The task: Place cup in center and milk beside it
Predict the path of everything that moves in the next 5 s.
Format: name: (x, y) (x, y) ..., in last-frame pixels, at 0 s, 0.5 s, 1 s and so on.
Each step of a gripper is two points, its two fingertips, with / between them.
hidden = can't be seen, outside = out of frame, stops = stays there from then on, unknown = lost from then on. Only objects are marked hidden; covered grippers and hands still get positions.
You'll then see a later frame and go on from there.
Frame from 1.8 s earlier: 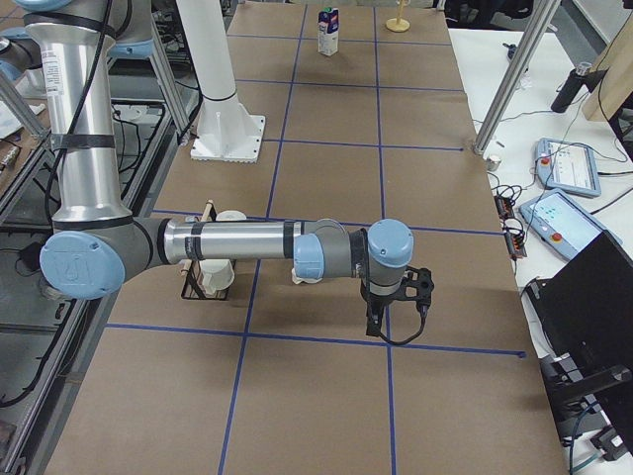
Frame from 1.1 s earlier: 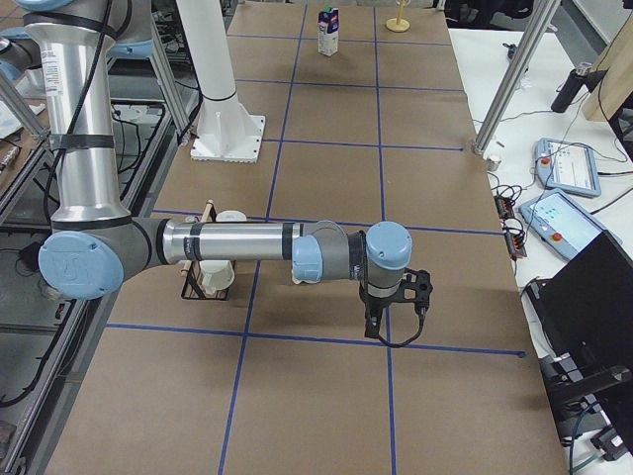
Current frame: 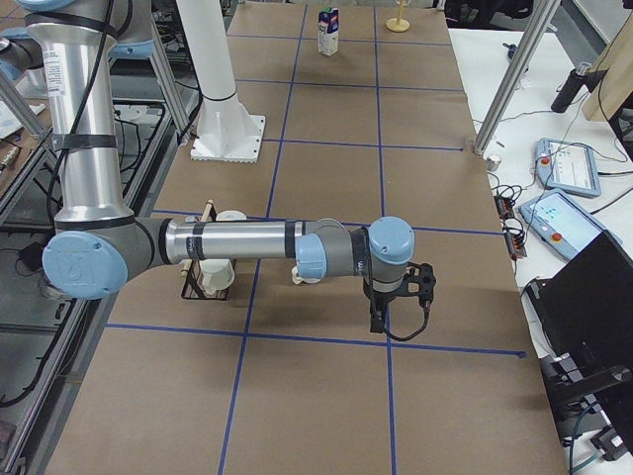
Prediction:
white mug: (310, 266) (310, 266) (310, 266) (310, 266) (310, 266) (310, 266) (310, 266) (329, 245) (353, 216) (374, 167) (383, 138)
robot's right gripper: (377, 291)/(376, 325) (375, 275)/(373, 309) (359, 243)/(360, 275) (333, 250)/(336, 280) (320, 248)/(323, 276) (315, 253)/(317, 281) (314, 263)/(315, 276) (319, 260)/(319, 261) (362, 221)/(362, 222) (388, 156)/(388, 157) (382, 140)/(382, 140)

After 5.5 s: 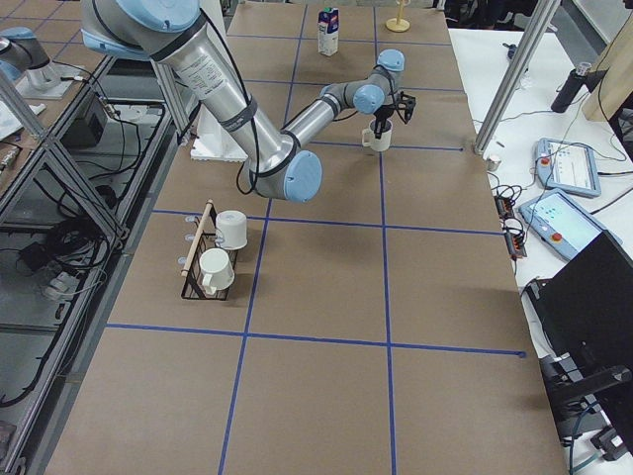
robot's left gripper: outside outside outside outside (337, 1)/(329, 9) (334, 5)/(325, 13) (333, 7)/(324, 15) (332, 10)/(323, 18) (331, 14)/(322, 22) (330, 17)/(322, 24) (330, 20)/(325, 24)
robot's right gripper: (378, 137)/(378, 138) (382, 139)/(381, 140) (388, 124)/(386, 136) (396, 123)/(392, 144) (396, 137)/(391, 158) (395, 140)/(391, 161) stops

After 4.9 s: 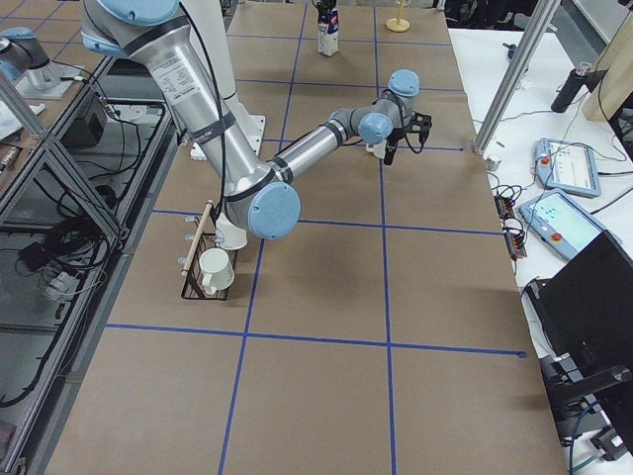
blue and white milk carton: (328, 32) (339, 31) (356, 40) (370, 59) (381, 88) (384, 101) (385, 108) (386, 114) stops
robot's left gripper: (330, 19)/(325, 24) (341, 17)/(336, 21) (363, 16)/(361, 20) (373, 48)/(373, 54) (385, 79)/(386, 85) (386, 95)/(387, 101) (386, 99)/(387, 106) (387, 91)/(389, 102) (384, 66)/(385, 75) (377, 34)/(375, 44) (376, 13)/(372, 23)
robot's right gripper: (392, 143)/(388, 164) (392, 142)/(388, 164) (390, 141)/(386, 163) (389, 145)/(384, 166) (388, 146)/(384, 167) (388, 146)/(383, 167) (388, 146)/(383, 167) (383, 148)/(380, 170) (387, 149)/(386, 171) (388, 175)/(387, 200) (393, 223)/(396, 249)

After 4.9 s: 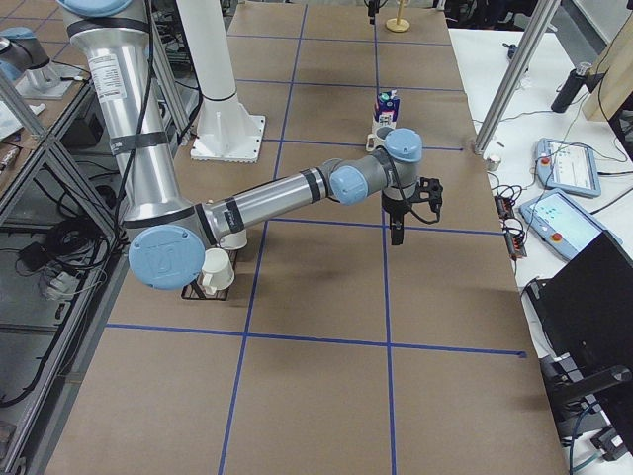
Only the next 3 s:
robot's left gripper: (376, 15)/(372, 25) outside/(371, 5) outside stops
robot's right gripper: (393, 216)/(395, 242) (389, 263)/(391, 293) (384, 283)/(382, 316) (379, 291)/(376, 325) (370, 299)/(368, 334) stops

